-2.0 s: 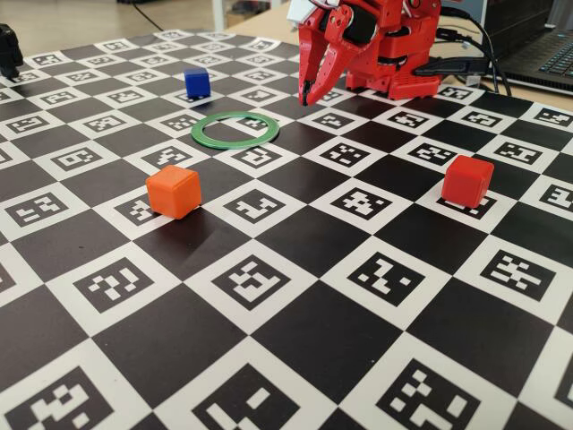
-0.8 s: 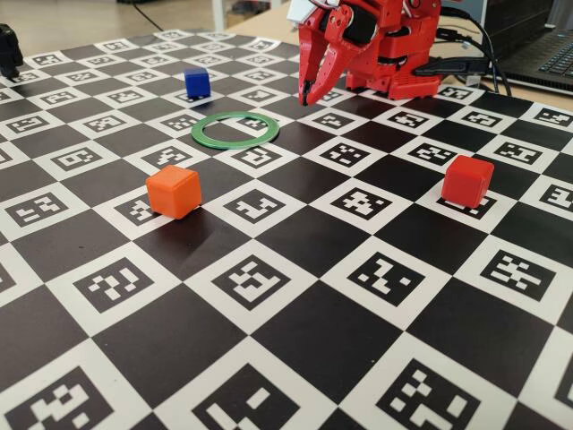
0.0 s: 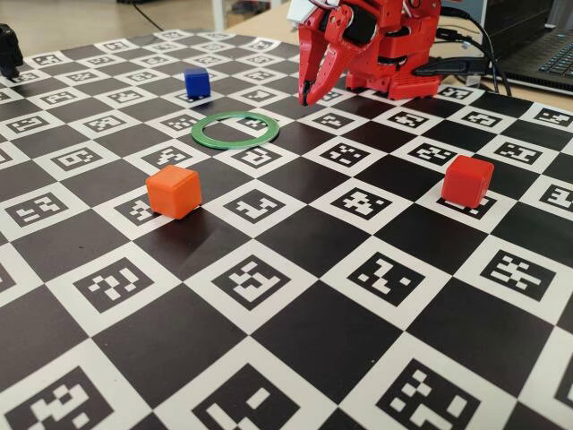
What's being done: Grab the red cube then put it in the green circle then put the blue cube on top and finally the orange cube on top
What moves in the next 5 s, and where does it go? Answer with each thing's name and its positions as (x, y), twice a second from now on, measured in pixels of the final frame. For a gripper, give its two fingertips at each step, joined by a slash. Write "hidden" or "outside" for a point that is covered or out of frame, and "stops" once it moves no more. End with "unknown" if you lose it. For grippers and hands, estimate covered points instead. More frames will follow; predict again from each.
red robot gripper: (308, 104)/(303, 105) (308, 104)/(303, 105) (308, 104)/(303, 105) (311, 100)/(305, 100) (317, 89)/(312, 89) (322, 80)/(318, 81) outside (499, 9)/(501, 5) (502, 54)/(505, 48) (483, 104)/(494, 93) (464, 154)/(484, 137)

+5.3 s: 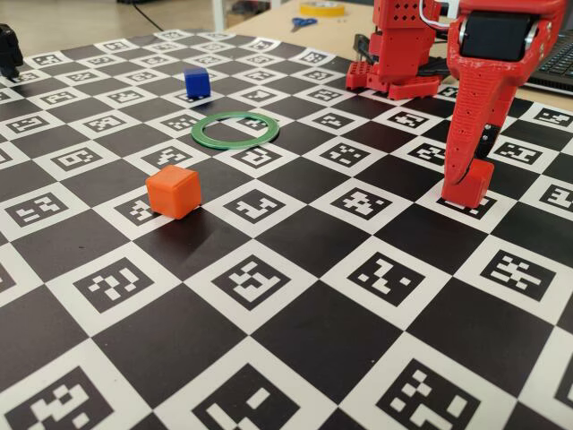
red robot gripper: (452, 184)/(477, 164) (452, 195)/(478, 174) (456, 202)/(479, 180) (461, 206)/(480, 185) (449, 211)/(472, 186) (449, 211)/(472, 186) (450, 207)/(469, 182) (450, 202)/(467, 178) outside outside outside

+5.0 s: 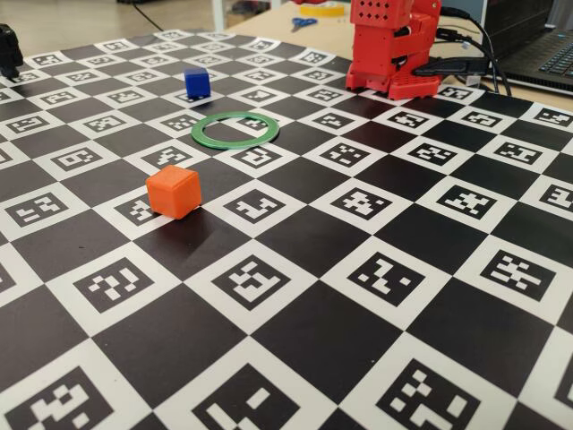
red cube: hidden hidden (241, 14) (240, 44) (241, 78) (245, 100) (247, 110) (245, 112) stops
red robot gripper: outside outside (223, 33)/(248, 21) (220, 63)/(248, 52) (221, 96)/(250, 86) (225, 118)/(254, 108) (227, 128)/(254, 116) (226, 130)/(252, 118) (226, 132)/(253, 120) (227, 133)/(253, 121) (219, 113)/(252, 103)

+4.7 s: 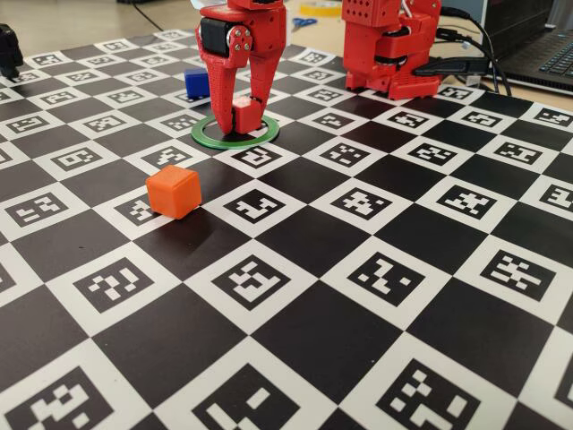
blue cube: (197, 82) (197, 82) (197, 82) (197, 82) (197, 82) (197, 82) (197, 82) (196, 82) (196, 82) (198, 82) (204, 73)
red robot gripper: (227, 133)/(253, 121) (215, 100)/(252, 91) (203, 66)/(250, 62) (188, 34)/(244, 35) (165, 23)/(225, 30) (158, 53)/(217, 56) (156, 72)/(214, 74) (156, 83)/(213, 85) (167, 86)/(214, 86) (180, 87)/(214, 85) (186, 78)/(220, 76)

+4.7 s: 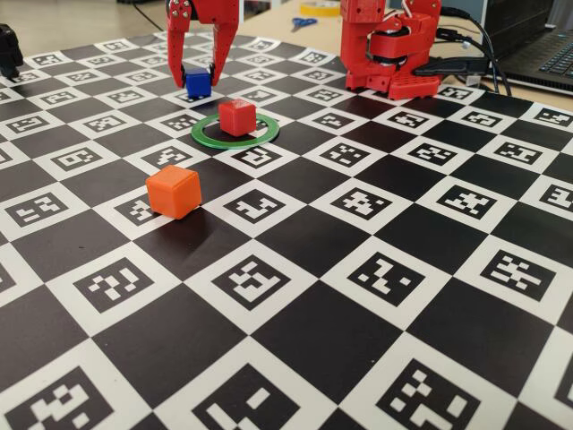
blue cube: (198, 82) (210, 65) (217, 52) (220, 46) (224, 39) (226, 49) (228, 68) (233, 85) (239, 89) stops
red robot gripper: (180, 87)/(214, 85) (191, 71)/(226, 68) (198, 59)/(234, 55) (201, 52)/(238, 46) (204, 46)/(242, 38) (207, 57)/(244, 47) (211, 76)/(245, 65) (216, 93)/(248, 80) (221, 98)/(253, 85) (222, 103)/(255, 89) (218, 86)/(264, 74)

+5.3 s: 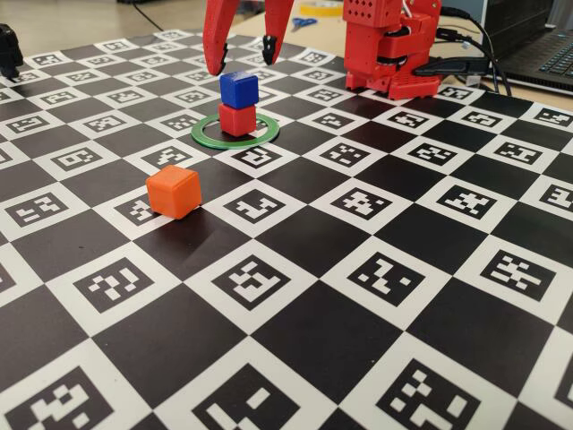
orange cube: (174, 192) (174, 192) (174, 192) (174, 192) (174, 192) (174, 192) (174, 192) (175, 191) (181, 187) (183, 173) (168, 114)
red robot gripper: (215, 74)/(269, 64) (194, 18)/(256, 20) (164, 47)/(232, 46) (148, 116)/(218, 102) (132, 185)/(203, 158) (132, 221)/(201, 185) (129, 228)/(200, 193) (158, 220)/(200, 194) (166, 216)/(202, 192) (168, 201)/(203, 178) (148, 138)/(189, 122)

